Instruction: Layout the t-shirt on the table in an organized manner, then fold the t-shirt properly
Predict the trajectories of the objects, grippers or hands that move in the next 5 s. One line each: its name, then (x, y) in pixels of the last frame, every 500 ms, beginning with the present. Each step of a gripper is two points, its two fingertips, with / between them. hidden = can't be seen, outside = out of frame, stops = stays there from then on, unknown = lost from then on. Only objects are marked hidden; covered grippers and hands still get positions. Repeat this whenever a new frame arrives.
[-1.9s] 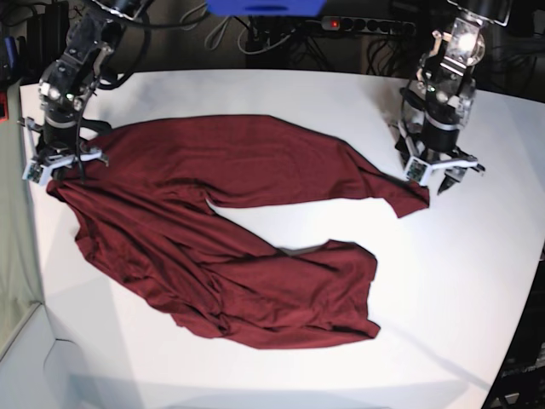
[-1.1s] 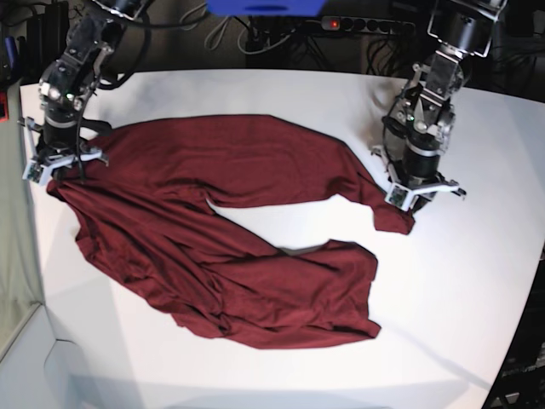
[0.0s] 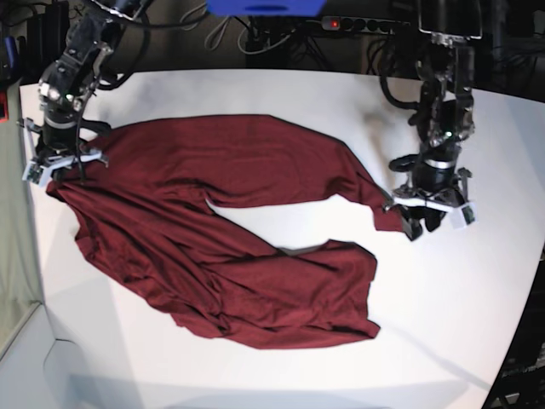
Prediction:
dark red long-sleeved t-shirt: (226, 233) (226, 233) (226, 233) (224, 234) (224, 234) (224, 234) (224, 234) (224, 234) (227, 234) (236, 233) (243, 229)
robot's left gripper: (424, 235)/(407, 242) (397, 210)/(383, 218) (391, 226)/(390, 226) (369, 262)/(368, 262) (382, 262)/(353, 284) (427, 224)/(401, 254) (412, 228)/(399, 242) (404, 235)/(399, 242) (421, 232)/(420, 233) (458, 249)/(456, 250) (465, 189)/(464, 190)
robot's right gripper: (60, 181)/(58, 180) (63, 186)/(60, 184) (63, 186)/(61, 185) (63, 186)/(61, 184) (64, 186)/(61, 184) (65, 188)/(63, 186) stops

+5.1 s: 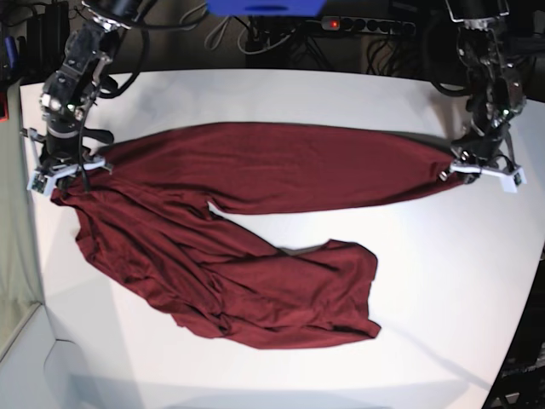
dark red long-sleeved t-shirt: (244, 228) (249, 224) (251, 222) (252, 219) (253, 216) (254, 215) (253, 215) (252, 215) (251, 210) (249, 204) (247, 201)
robot's left gripper: (466, 183)/(465, 183) (487, 171)/(468, 185) (465, 168)/(445, 183) (470, 156)/(451, 171) (482, 148)/(462, 162) (488, 181)/(466, 194) (467, 171)/(447, 185) (472, 166)/(453, 181) (473, 166)/(454, 181) (489, 166)/(471, 181) (475, 227)/(455, 243)
robot's right gripper: (65, 190)/(63, 188) (64, 188)/(62, 187) (57, 180)/(55, 179) (58, 172)/(56, 171) (79, 163)/(76, 162) (80, 174)/(55, 167) (118, 199)/(91, 195) (145, 184)/(143, 183) (145, 149)/(143, 149) (149, 120)/(148, 120) (145, 170)/(144, 170)

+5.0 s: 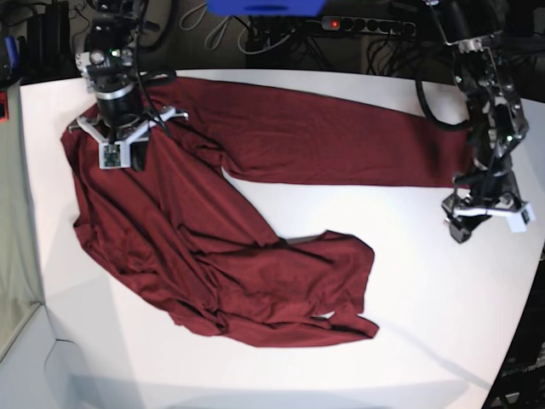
dark red long-sleeved t-shirt: (247, 201) (247, 201) (246, 200) (242, 194) (241, 192) (242, 194) (243, 198) stops
robot's left gripper: (475, 227)/(455, 243) (434, 213)/(412, 225) (462, 203)/(441, 217) (409, 238)/(386, 249) (384, 223)/(361, 234) (358, 230)/(353, 232) (379, 291)/(377, 291) (384, 343)/(382, 343) (373, 379)/(362, 385) (372, 335)/(357, 341) (388, 281)/(372, 287)
robot's right gripper: (145, 170)/(144, 170) (214, 215)/(213, 215) (232, 192)/(231, 193) (245, 138)/(243, 139) (241, 135)/(240, 136) (242, 136)/(241, 137) (240, 145)/(238, 145) stops

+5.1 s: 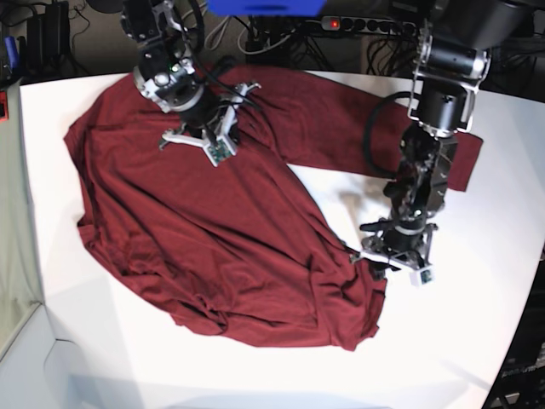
dark red long-sleeved t-shirt: (244, 202) (244, 202) (244, 202) (247, 203) (254, 204) (266, 204) (258, 202) stops
robot's left gripper: (389, 276)/(373, 282) (372, 266)/(356, 272) (367, 263)/(352, 269) (376, 266)/(375, 266) (460, 272)/(460, 272) (492, 270)/(491, 270) (420, 327)/(419, 327) (401, 317)/(386, 324) (441, 288)/(415, 302) (431, 269)/(408, 283) (421, 261)/(404, 271)

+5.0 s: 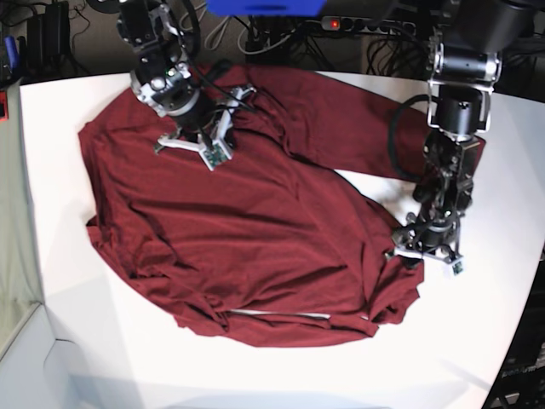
dark red long-sleeved t-shirt: (257, 202) (257, 202) (257, 202) (257, 202) (257, 202) (258, 202) (260, 202) (267, 200) (274, 197) (276, 197) (277, 201)
robot's left gripper: (421, 261)/(404, 271) (410, 265)/(395, 273) (417, 271)/(402, 278) (407, 267)/(391, 274) (406, 257)/(391, 265) (399, 259)/(398, 260) (432, 277)/(431, 278) (461, 232)/(461, 233) (476, 192)/(475, 193) (472, 188)/(471, 189) (460, 180)/(459, 181)
robot's right gripper: (233, 151)/(231, 152) (232, 151)/(231, 152) (231, 152)/(230, 152) (231, 152)/(230, 153) (231, 152)/(230, 152) (229, 153)/(228, 153) (224, 160)/(222, 160) (221, 161)/(219, 162) (212, 164)/(211, 165) (169, 186)/(168, 187) (134, 234)/(132, 234)

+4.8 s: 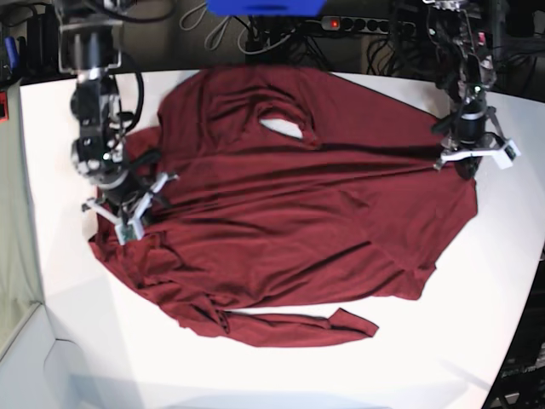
dark red long-sleeved t-shirt: (278, 199) (275, 204) (273, 202) (270, 199) (267, 196) (267, 194) (267, 194) (267, 194) (265, 194) (263, 192) (253, 194)
robot's left gripper: (466, 181)/(465, 182) (452, 177)/(451, 178) (451, 175)/(450, 176) (446, 161)/(446, 161) (450, 150)/(449, 151) (441, 130)/(438, 134) (455, 122)/(445, 134) (457, 185)/(448, 197) (437, 178)/(429, 190) (449, 159)/(440, 170) (447, 176)/(437, 187)
robot's right gripper: (148, 218)/(147, 218) (123, 239)/(122, 240) (119, 218)/(118, 218) (96, 198)/(94, 198) (89, 196)/(88, 196) (92, 197)/(91, 197) (92, 197)/(91, 198) (93, 201)/(92, 201) (118, 232)/(117, 232) (176, 265)/(175, 265) (144, 251)/(143, 251)

